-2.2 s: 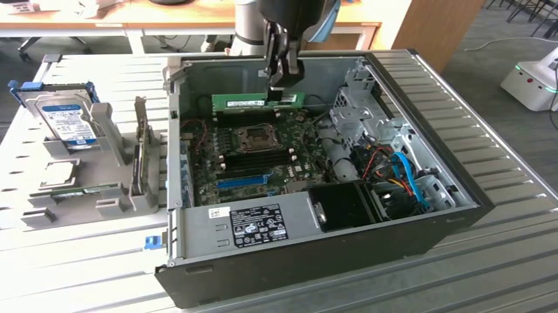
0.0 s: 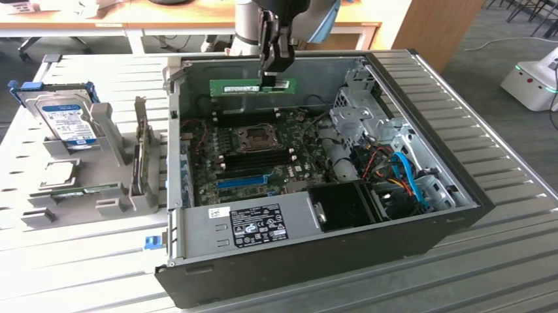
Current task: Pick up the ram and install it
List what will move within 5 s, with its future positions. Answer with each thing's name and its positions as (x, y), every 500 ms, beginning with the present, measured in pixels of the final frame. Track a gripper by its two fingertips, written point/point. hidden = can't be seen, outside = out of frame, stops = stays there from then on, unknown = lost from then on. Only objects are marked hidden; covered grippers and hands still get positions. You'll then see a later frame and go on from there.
green RAM stick: (253, 87) (253, 87) (253, 87) (253, 91) (253, 94) (253, 96) (253, 98) (254, 100) (259, 99) stops
robot gripper: (269, 86)/(268, 83) (269, 86)/(268, 83) (269, 86)/(268, 83) (268, 90)/(267, 86) (268, 93)/(267, 90) (268, 95)/(267, 92) (268, 97)/(267, 94) (269, 99)/(268, 96) (274, 98)/(273, 95) stops

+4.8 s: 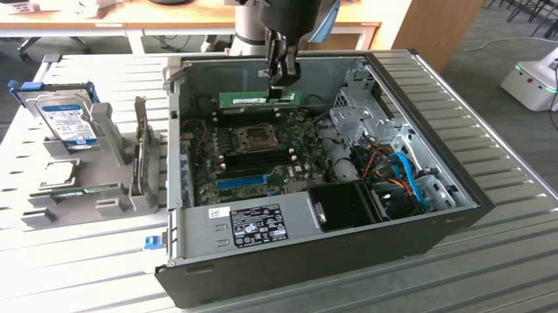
green RAM stick: (260, 99) (260, 100) (260, 102) (260, 103) (260, 103) (260, 104) (260, 106) (260, 109) (260, 110) (260, 113) (260, 115)
robot gripper: (275, 98)/(274, 95) (275, 100)/(274, 96) (275, 101)/(274, 97) (275, 102)/(274, 98) (275, 102)/(274, 99) (275, 103)/(274, 100) (275, 105)/(274, 102) (274, 108)/(274, 104) (274, 110)/(273, 106) (274, 112)/(273, 108) (274, 114)/(273, 111)

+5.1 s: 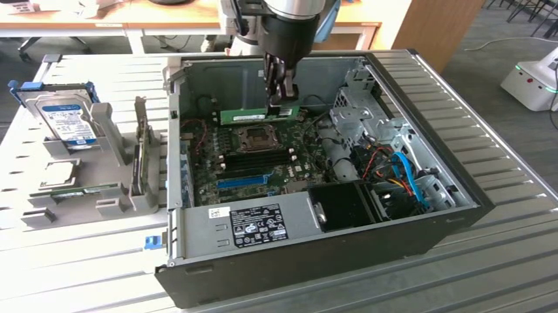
green RAM stick: (260, 116) (260, 118) (260, 119) (260, 121) (259, 122) (259, 124) (259, 126) (259, 128) (259, 130) (258, 133) (258, 135)
robot gripper: (274, 115)/(273, 111) (274, 117)/(273, 113) (274, 118)/(273, 115) (274, 120)/(273, 116) (273, 121)/(272, 118) (273, 123)/(272, 120) (273, 126)/(272, 122) (273, 128)/(272, 124) (273, 130)/(272, 126) (272, 132)/(271, 129) (272, 135)/(271, 131)

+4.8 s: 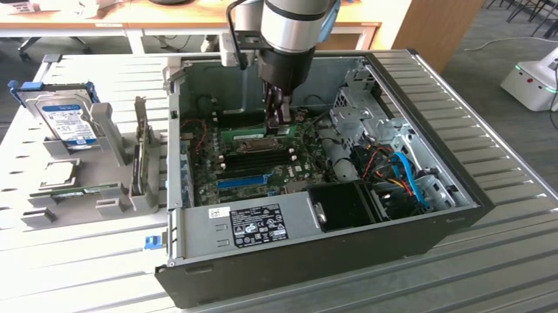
green RAM stick: (258, 134) (257, 137) (257, 139) (256, 142) stops
robot gripper: (272, 134)/(271, 130) (272, 136)/(271, 133) (272, 138)/(271, 135) (271, 141)/(270, 138) stops

